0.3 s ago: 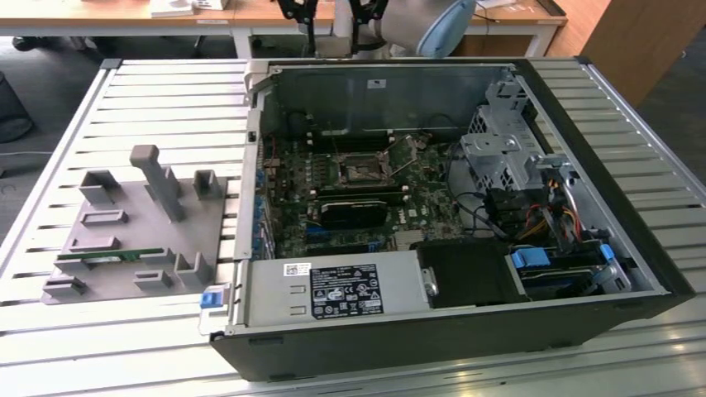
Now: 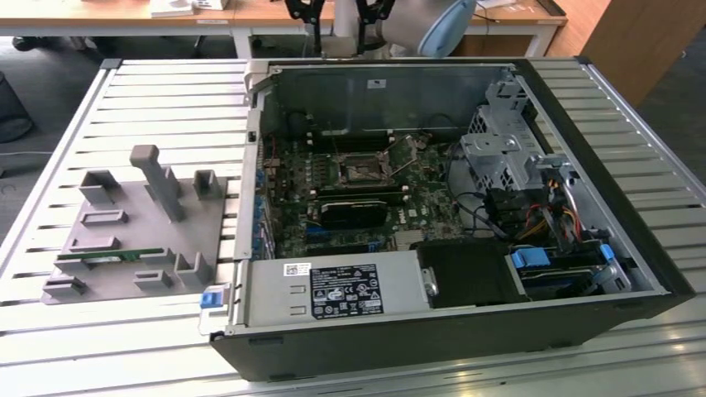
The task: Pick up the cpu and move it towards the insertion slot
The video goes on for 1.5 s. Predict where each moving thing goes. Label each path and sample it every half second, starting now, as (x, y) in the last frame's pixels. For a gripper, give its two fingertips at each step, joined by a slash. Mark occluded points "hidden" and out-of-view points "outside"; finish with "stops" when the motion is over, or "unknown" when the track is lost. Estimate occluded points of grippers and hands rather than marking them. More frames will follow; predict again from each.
robot gripper: (318, 52)/(361, 53) (325, 53)/(368, 53) (333, 53)/(376, 53) (342, 53)/(385, 53)

